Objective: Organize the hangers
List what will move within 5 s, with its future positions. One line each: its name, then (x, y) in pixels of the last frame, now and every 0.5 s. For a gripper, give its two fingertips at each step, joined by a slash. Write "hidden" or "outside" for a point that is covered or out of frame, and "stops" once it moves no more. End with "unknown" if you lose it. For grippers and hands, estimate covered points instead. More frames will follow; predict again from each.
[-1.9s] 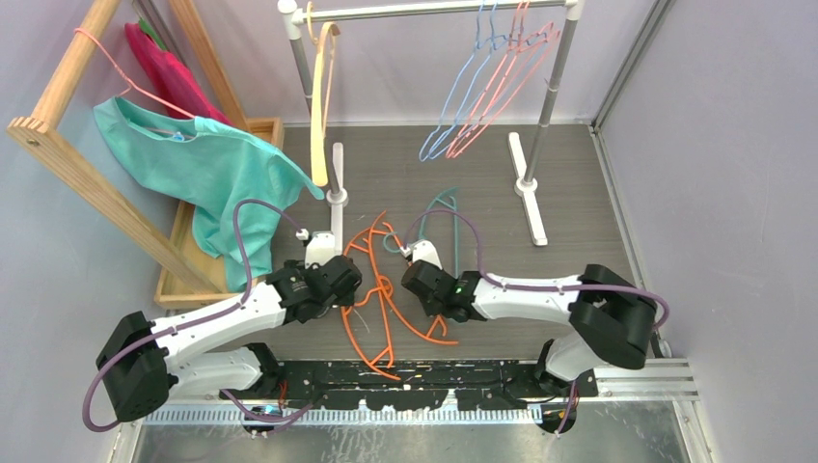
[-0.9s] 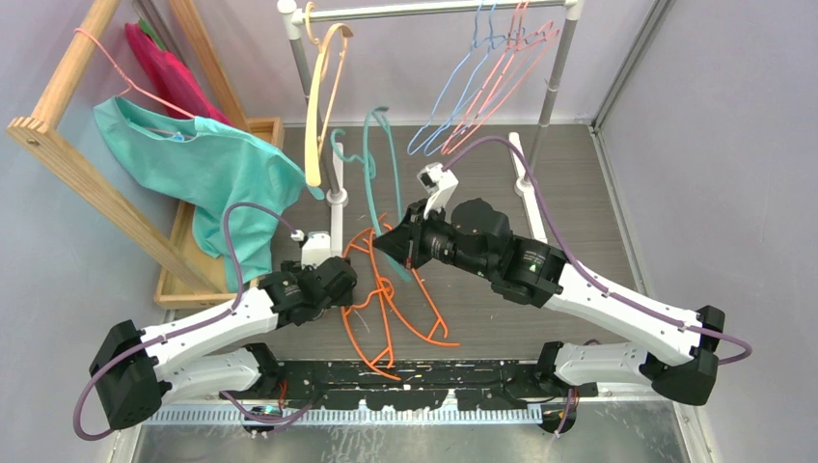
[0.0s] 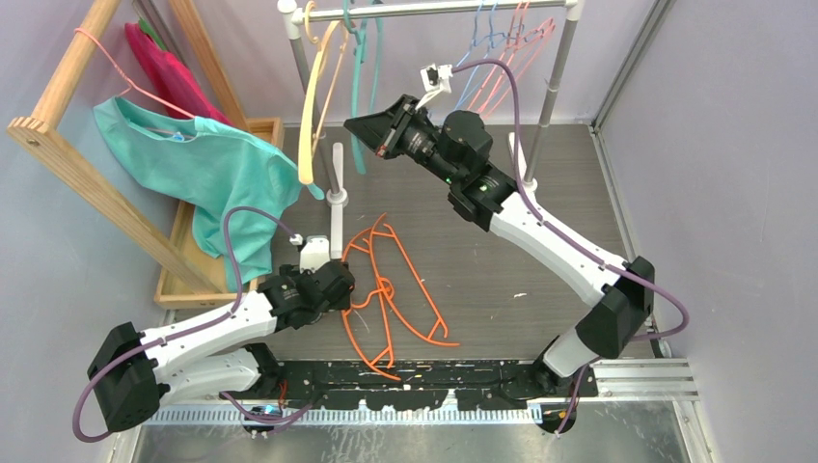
teal plastic hanger: (362, 73) (359, 81) (362, 90) (351, 85) (340, 80) (352, 79) (346, 84) (335, 87) (335, 87) (339, 88) (342, 89)
robot's left gripper: (301, 294)/(340, 293) (301, 294)/(340, 293) (301, 295)/(340, 293) (303, 296)/(341, 295) (303, 296)/(341, 294) (300, 296)/(339, 295) (303, 295)/(342, 294) (303, 273)/(343, 270) (297, 284)/(336, 281) stops
robot's right gripper: (346, 124)/(347, 124) (339, 129)/(340, 129) (347, 133)/(347, 133) (339, 150)/(339, 150) (328, 125)/(329, 125) (339, 121)/(347, 122) (350, 173)/(375, 161) (393, 293)/(415, 275) (396, 322)/(412, 306) (403, 317)/(415, 307) (416, 308)/(417, 307)

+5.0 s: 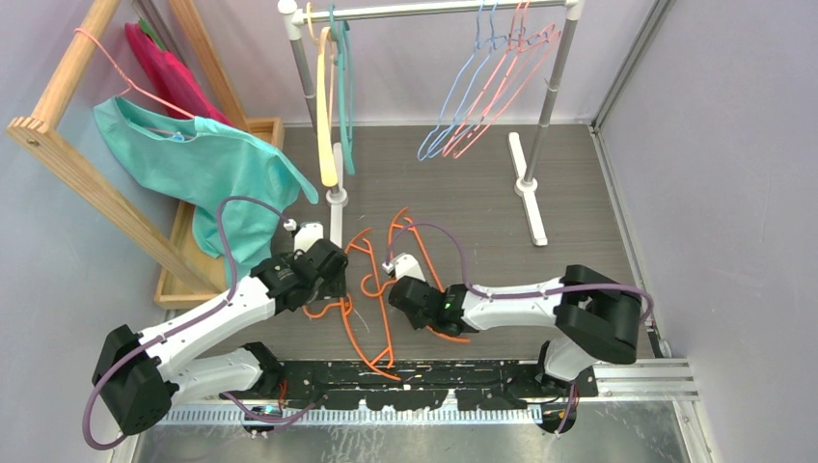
orange plastic hanger: (413, 278) (413, 242) (394, 201) (392, 154) (382, 100) (378, 83) (376, 75) (374, 74) (374, 77) (370, 77) (365, 78)
robot's left gripper: (296, 287)/(335, 284) (299, 286)/(338, 283) (299, 286)/(338, 283) (299, 285)/(338, 282) (298, 284)/(337, 281) (296, 284)/(336, 281) (295, 286)/(334, 284) (294, 287)/(334, 285) (296, 288)/(335, 286) (300, 284)/(339, 281) (289, 269)/(327, 260)
robot's right gripper: (414, 309)/(415, 308) (410, 263)/(411, 263) (387, 235)/(388, 234) (385, 198)/(386, 198) (374, 128)/(374, 128) (356, 97)/(356, 97) (359, 84)/(360, 85) (363, 75)/(365, 76) (370, 124)/(388, 129) (380, 227)/(412, 214) (367, 311)/(390, 286)

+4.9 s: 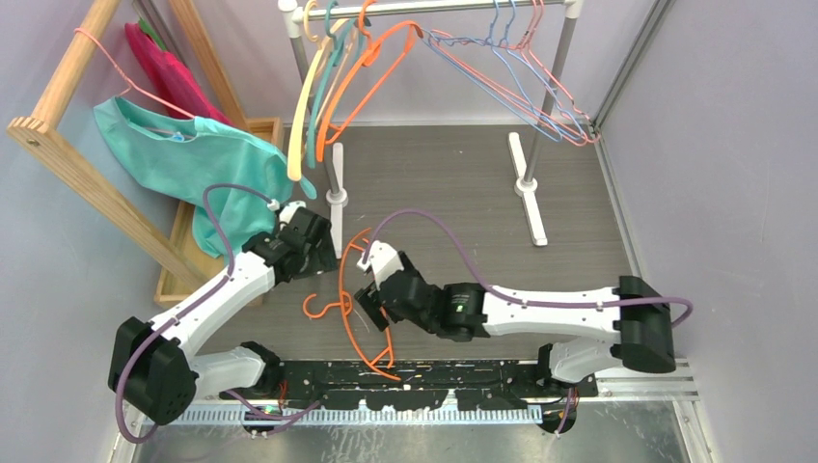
orange plastic hanger: (363, 302) (361, 304) (360, 304) (365, 295) (394, 238) (396, 162) (398, 118) (399, 85) (403, 74) (401, 78) (397, 82)
robot's right gripper: (370, 303)/(395, 278) (356, 341)/(373, 316) (346, 349)/(363, 325) (358, 331)/(360, 329) (398, 281)/(399, 280) (389, 207)/(391, 206) (389, 152)/(390, 152) (387, 98)/(388, 98) (389, 85)/(390, 85) (380, 90)/(399, 98) (386, 177)/(417, 172)

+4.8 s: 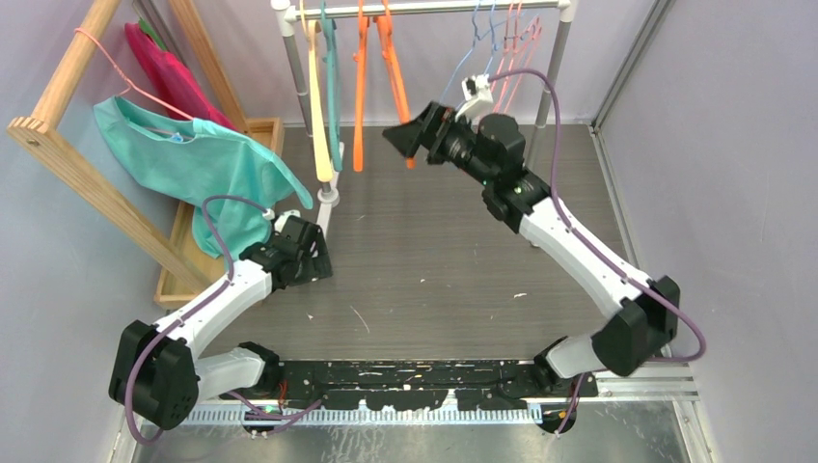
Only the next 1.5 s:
orange plastic hanger: (360, 83) (379, 83) stops
robot's left gripper: (285, 280)/(322, 271) (290, 279)/(328, 273) (305, 281)/(344, 280) (304, 284)/(342, 282)
robot's right gripper: (385, 132)/(412, 135) (412, 230)/(446, 219) (438, 262)/(473, 252) (446, 267)/(481, 260)

